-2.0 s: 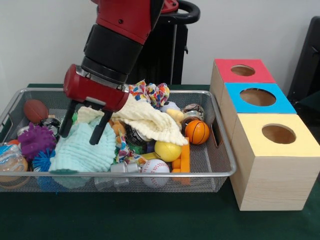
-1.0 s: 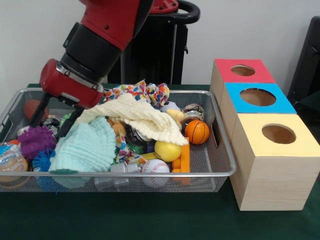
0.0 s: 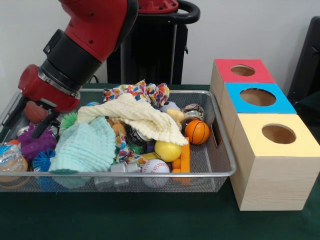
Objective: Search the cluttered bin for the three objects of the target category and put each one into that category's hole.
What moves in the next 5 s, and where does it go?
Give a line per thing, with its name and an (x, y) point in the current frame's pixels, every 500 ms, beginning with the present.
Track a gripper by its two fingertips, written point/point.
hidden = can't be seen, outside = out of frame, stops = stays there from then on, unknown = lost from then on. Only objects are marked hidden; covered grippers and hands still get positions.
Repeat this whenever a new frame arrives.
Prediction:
gripper: (29, 133)/(10, 126) (29, 138)/(11, 132) (30, 144)/(13, 139) (26, 147)/(9, 140) (19, 145)/(2, 137) (9, 146)/outside (9, 150)/outside (14, 154)/outside (15, 155)/outside (17, 156)/(1, 148) (24, 158)/(7, 150)

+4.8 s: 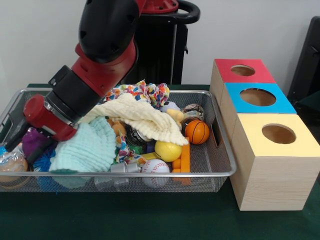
gripper: (23, 158)/(6, 150) (31, 160)/(16, 152) (25, 157)/(9, 149) (18, 156)/(3, 149) (17, 160)/(2, 152) (17, 160)/(1, 151) (17, 160)/(1, 151) (15, 161)/outside stops

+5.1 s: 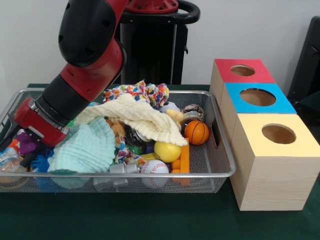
crushed clear plastic bottle: (7, 161) (7, 161) (7, 161) (7, 161) (4, 160) (1, 157) (1, 157) (1, 157) (2, 157) (1, 152) (1, 151)
gripper: (15, 161)/outside (15, 161)/outside (15, 162)/outside (15, 162)/outside (14, 163)/outside outside outside outside outside outside outside

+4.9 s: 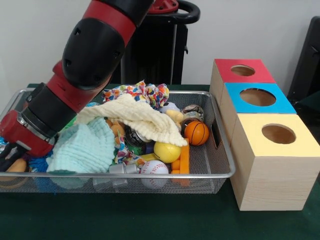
gripper: outside outside outside outside outside outside outside (6, 164)/outside (6, 162)/outside (7, 156)/outside (13, 158)/outside

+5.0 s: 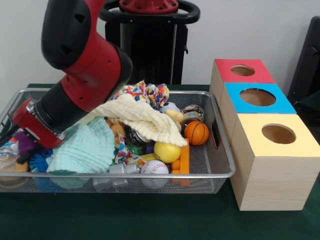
crushed clear plastic bottle: (6, 155) (6, 155) (9, 160) (9, 161) (8, 161) (9, 160) (10, 161) (19, 160) (30, 160) (28, 154) (22, 146)
purple spiky rubber toy: (31, 143) (31, 143) (33, 143) (33, 142) (31, 141) (33, 141) (34, 141) (42, 141) (42, 140) (40, 139) (39, 140)
gripper: (13, 158)/outside (13, 159)/outside (19, 162)/(2, 150) (19, 162)/(3, 150) (16, 160)/(4, 151) (13, 157)/(10, 155) (16, 157)/(13, 155) (31, 157)/(28, 154) (41, 155)/(39, 154) (40, 149)/(39, 147) (35, 142)/(34, 141)

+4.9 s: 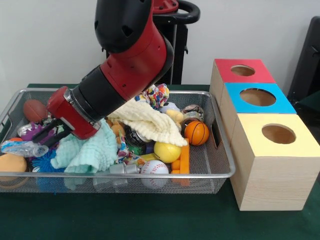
crushed clear plastic bottle: (24, 149) (15, 134) (11, 124) (11, 118) (12, 115) (13, 112) (15, 103) (21, 95) (29, 90) (43, 92) (57, 94)
gripper: (35, 143)/(34, 142) (28, 130)/(27, 128) (23, 119)/(22, 118) (23, 111)/(22, 111) (25, 107)/(24, 107) (25, 106)/(25, 105) (27, 97)/(27, 96) (33, 88)/(33, 87) (41, 83)/(41, 83) (54, 83)/(54, 83) (69, 87)/(69, 87)

